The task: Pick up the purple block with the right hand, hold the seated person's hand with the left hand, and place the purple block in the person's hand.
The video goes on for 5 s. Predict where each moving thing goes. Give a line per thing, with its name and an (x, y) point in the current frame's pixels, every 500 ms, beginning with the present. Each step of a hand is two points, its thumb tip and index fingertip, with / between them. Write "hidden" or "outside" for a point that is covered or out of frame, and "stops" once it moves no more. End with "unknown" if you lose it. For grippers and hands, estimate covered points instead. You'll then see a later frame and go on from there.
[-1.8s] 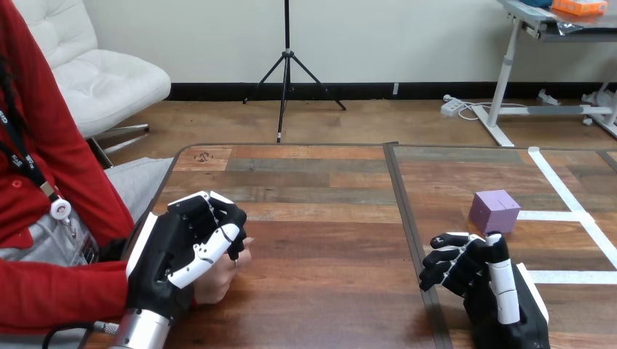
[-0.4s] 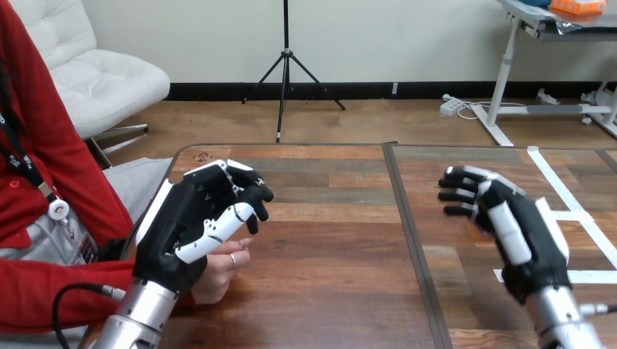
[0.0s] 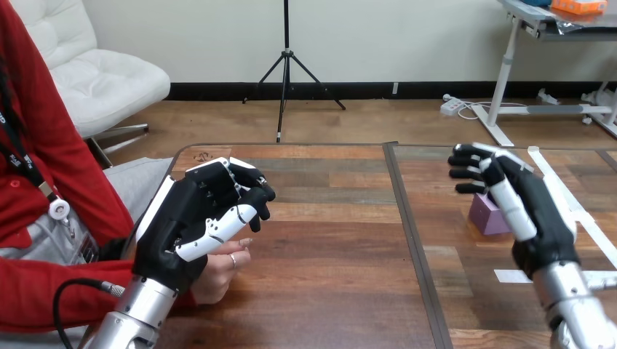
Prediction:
purple block: (494, 212) (494, 212) (494, 212) (494, 212) (494, 212) (494, 212) (493, 212) (491, 212) (487, 212) (483, 212) (479, 211)
left robot hand: (264, 192)/(273, 197) (264, 194)/(272, 198) (267, 200)/(275, 201) (269, 203)/(276, 203) (271, 207)/(278, 205) (271, 209)/(279, 207) (271, 210)/(280, 208) (270, 210)/(278, 209) (268, 212)/(275, 212) stops
right robot hand: (485, 164)/(454, 150) (479, 139)/(472, 121) (467, 125)/(490, 91) (462, 144)/(498, 108) (458, 166)/(504, 129) (462, 185)/(509, 149) (466, 201)/(514, 167) (458, 216)/(505, 184) (452, 220)/(498, 191) (449, 221)/(493, 192) (446, 221)/(488, 191)

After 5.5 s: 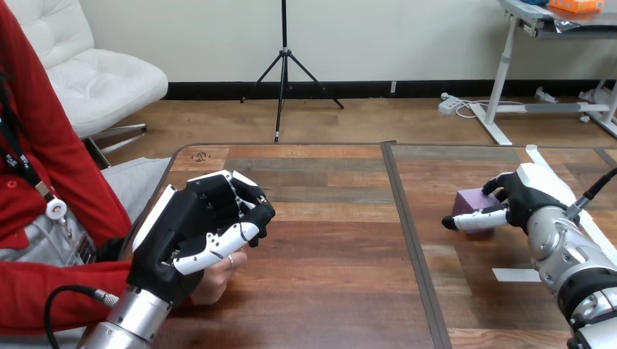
purple block: (475, 211) (467, 214) (461, 216) (461, 216) (462, 216) (463, 215) (463, 215) (462, 212) (466, 207) (470, 205) (472, 205)
left robot hand: (266, 209)/(274, 213) (266, 208)/(273, 213) (265, 207)/(272, 212) (265, 207)/(272, 212) (265, 207)/(272, 212) (265, 208)/(272, 212) (266, 210)/(272, 214) (267, 211)/(273, 216) (265, 221)/(269, 226) (262, 238)/(265, 243) (260, 247)/(263, 251)
right robot hand: (443, 222)/(484, 191) (442, 218)/(479, 195) (441, 214)/(476, 198) (443, 210)/(477, 195) (442, 203)/(480, 188) (440, 190)/(479, 177) (434, 184)/(474, 172) (426, 197)/(468, 179) (426, 205)/(470, 179) (427, 212)/(471, 178) (428, 220)/(471, 179)

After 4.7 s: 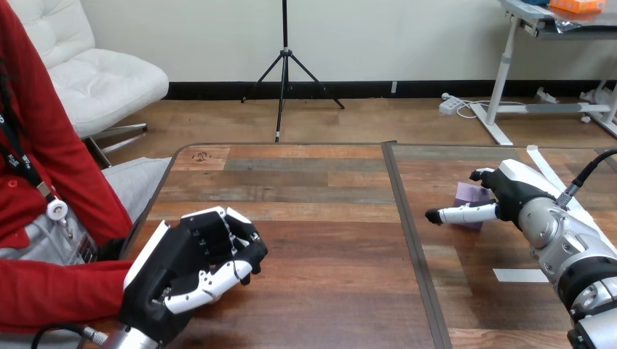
purple block: (471, 205) (472, 205) (464, 209) (454, 218) stops
left robot hand: (261, 246)/(264, 250) (259, 248)/(262, 253) (259, 246)/(262, 251) (256, 243)/(260, 249) (255, 240)/(259, 247) stops
right robot hand: (427, 215)/(471, 177) (429, 224)/(470, 180) (431, 218)/(466, 182) (431, 209)/(463, 188) (432, 203)/(464, 190) (434, 199)/(467, 185) (434, 191)/(467, 176) (433, 191)/(469, 169) (431, 192)/(471, 161) (427, 198)/(471, 160) (422, 205)/(469, 161)

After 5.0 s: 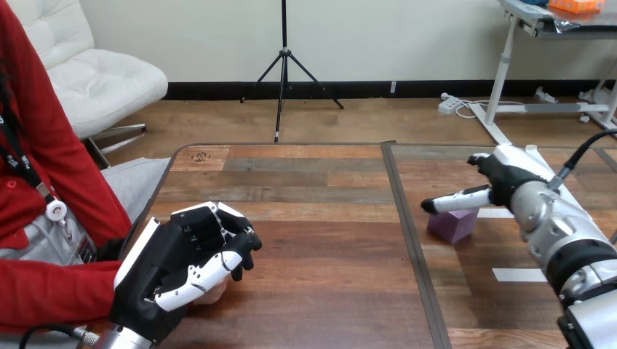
purple block: (453, 220) (453, 220) (453, 220) (453, 220) (452, 219) (450, 220) (445, 226) (443, 228) stops
left robot hand: (252, 236)/(259, 245) (247, 234)/(257, 241) (242, 231)/(255, 237) (238, 228)/(253, 234) (236, 225)/(252, 231) (235, 225)/(250, 231) (235, 225)/(250, 231) (234, 224)/(248, 230) (232, 222)/(246, 229) stops
right robot hand: (422, 205)/(469, 161) (412, 214)/(457, 172) (402, 222)/(444, 182) (399, 230)/(438, 190) (405, 235)/(442, 193) (411, 240)/(442, 193) (417, 250)/(440, 198) (421, 252)/(440, 202) (428, 257)/(444, 209) (434, 259)/(450, 212) (437, 255)/(453, 210)

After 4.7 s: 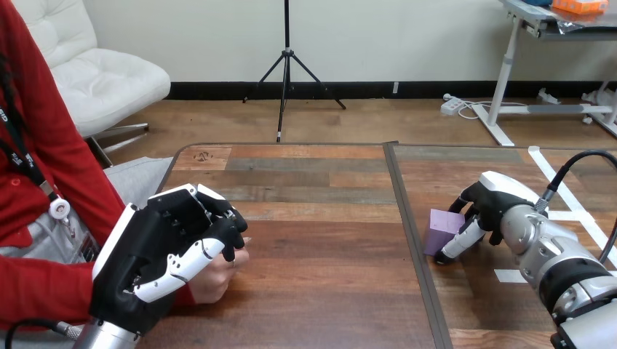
purple block: (444, 233) (444, 230) (443, 226) (443, 223) (441, 219) (443, 216) (451, 213) stops
left robot hand: (230, 221)/(244, 228) (232, 219)/(242, 226) (234, 218)/(239, 225) (235, 216)/(237, 224) (232, 239)/(225, 222) (223, 261)/(210, 216) (199, 275)/(186, 201) (198, 286)/(190, 207) (196, 293)/(196, 214) (194, 306)/(199, 226) (191, 318)/(201, 239)
right robot hand: (437, 258)/(452, 212) (437, 253)/(453, 209) (438, 247)/(455, 205) (439, 241)/(456, 201) (437, 238)/(455, 199) (438, 235)/(456, 197) (445, 232)/(463, 195) stops
person's hand: (251, 239)/(248, 256) (251, 239)/(248, 256) (251, 239)/(248, 256) (251, 239)/(248, 256) (249, 239)/(246, 256) (249, 240)/(245, 257) (252, 246)/(248, 262) (256, 251)/(250, 266) (265, 255)/(256, 271) (272, 260)/(261, 274) (278, 264)/(266, 277)

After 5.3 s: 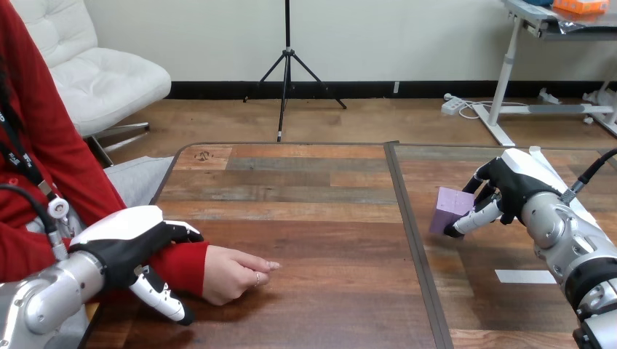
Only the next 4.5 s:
left robot hand: (190, 320)/(202, 240) (186, 327)/(205, 243) (184, 317)/(206, 245) (191, 311)/(207, 244) (197, 305)/(209, 243) (202, 301)/(210, 242) (205, 300)/(211, 240) (207, 298)/(213, 238) stops
person's hand: (281, 265)/(268, 278) (283, 268)/(269, 281) (288, 272)/(274, 283) (289, 271)/(275, 282) (290, 270)/(277, 281) (292, 268)/(279, 280) (295, 265)/(282, 278) (297, 262)/(285, 276) (298, 255)/(287, 270) (298, 251)/(288, 265)

